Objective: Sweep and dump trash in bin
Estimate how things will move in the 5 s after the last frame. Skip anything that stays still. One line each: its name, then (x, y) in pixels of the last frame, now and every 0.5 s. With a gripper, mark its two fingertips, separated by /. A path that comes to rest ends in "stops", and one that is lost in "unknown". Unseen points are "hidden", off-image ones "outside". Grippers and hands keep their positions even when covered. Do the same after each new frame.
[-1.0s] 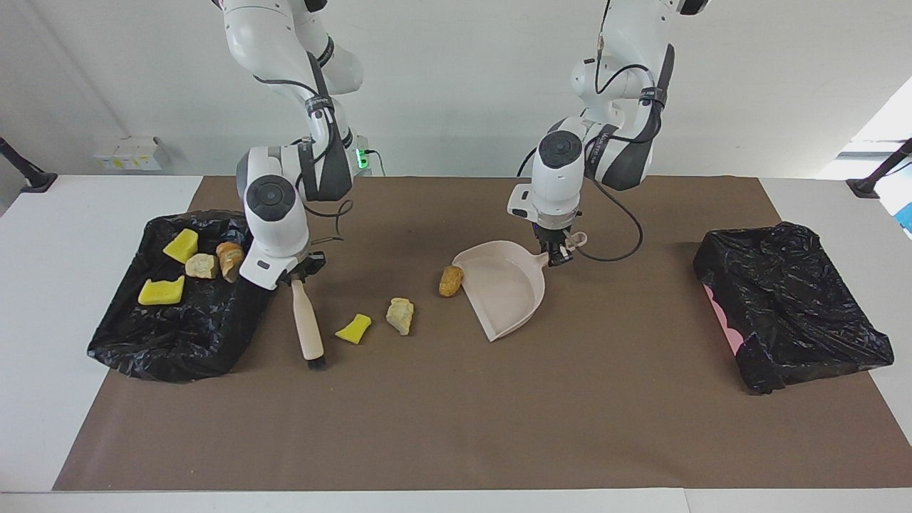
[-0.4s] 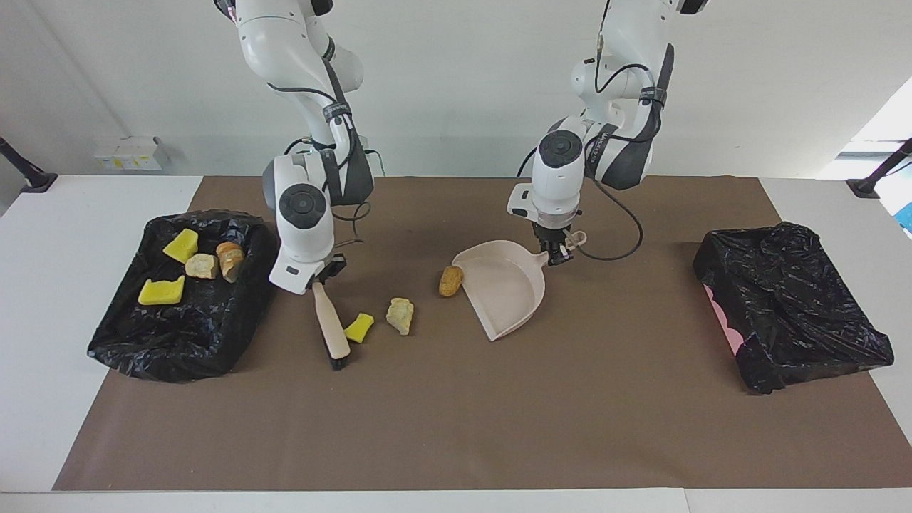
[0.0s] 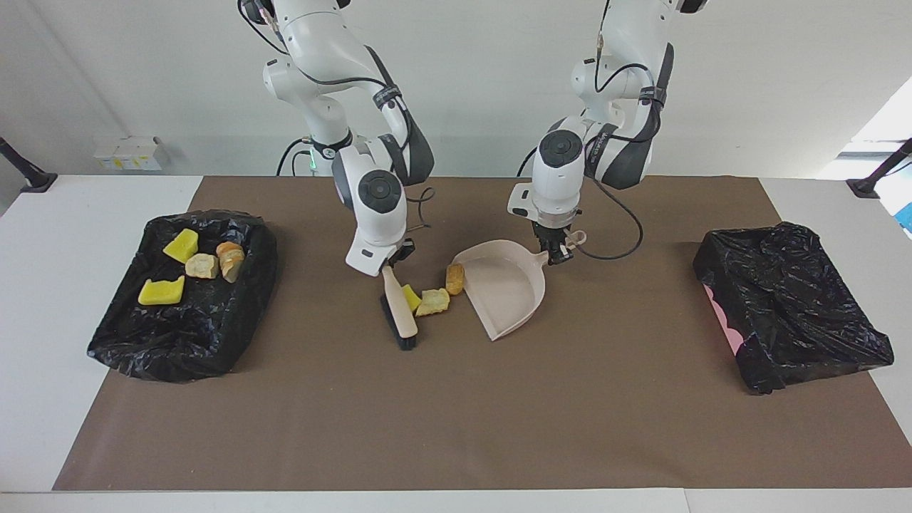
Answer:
beige hand brush: (399, 306) (437, 290) (465, 280) (427, 293) (459, 264) (480, 247) (491, 240) (493, 234) stops
beige dustpan: (504, 285) (504, 285) (506, 285) (520, 286) (625, 271) (690, 262) (783, 253) (840, 247) (846, 241) (814, 236) (729, 262)
yellow sponge piece: (410, 298) (449, 284) (485, 273) (503, 272) (603, 256) (664, 248) (748, 242) (788, 238) (749, 255) (732, 262) hidden
pale bread chunk: (432, 301) (470, 297) (497, 300) (512, 302) (621, 286) (689, 277) (781, 268) (824, 266) (778, 288) (758, 298) (758, 298)
brown oval bread roll: (455, 278) (464, 274) (500, 260) (520, 259) (618, 242) (677, 231) (764, 222) (807, 222) (768, 238) (752, 248) (755, 249)
robot's left gripper: (546, 254)/(553, 264) (546, 254)/(553, 264) (549, 256)/(555, 265) (586, 261)/(592, 272) (674, 240)/(682, 250) (768, 215)/(781, 224) (861, 197)/(876, 206) (900, 198)/outside (909, 189)/outside (885, 175)/(899, 185) (769, 208)/(783, 216)
robot's right gripper: (391, 264)/(401, 262) (453, 245)/(462, 242) (441, 253)/(451, 250) (409, 255)/(419, 253) (442, 231)/(452, 230) (479, 211)/(488, 210) (483, 209)/(492, 208) (472, 207)/(500, 206) (447, 197)/(485, 196) (394, 208)/(437, 201) (327, 221)/(373, 210)

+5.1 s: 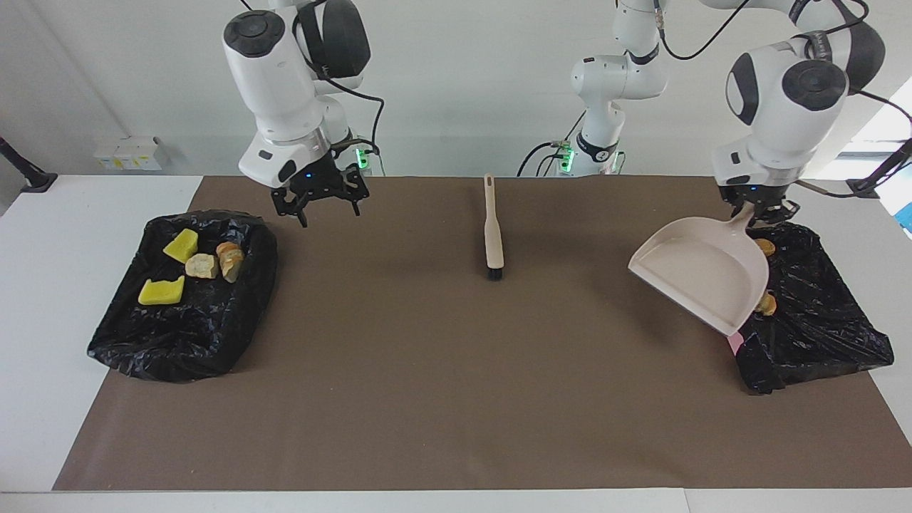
beige dustpan: (705, 271) (623, 302) (569, 330) (542, 345) (523, 357) (508, 358) (502, 356) stops
robot's left gripper: (734, 216)/(749, 224) (638, 246)/(653, 250) (554, 280)/(568, 281) (516, 301)/(530, 301) (500, 305)/(514, 305) (497, 307)/(511, 308) (495, 306)/(513, 307) (518, 288)/(561, 288) (609, 229)/(660, 232) (679, 178)/(733, 181) (686, 160)/(739, 166)
robot's right gripper: (307, 223)/(355, 213) (233, 226)/(285, 218) (183, 224)/(235, 217) (207, 199)/(258, 197) (209, 182)/(262, 180) (210, 182)/(262, 180) (207, 185)/(260, 183) (205, 188)/(257, 190) stops

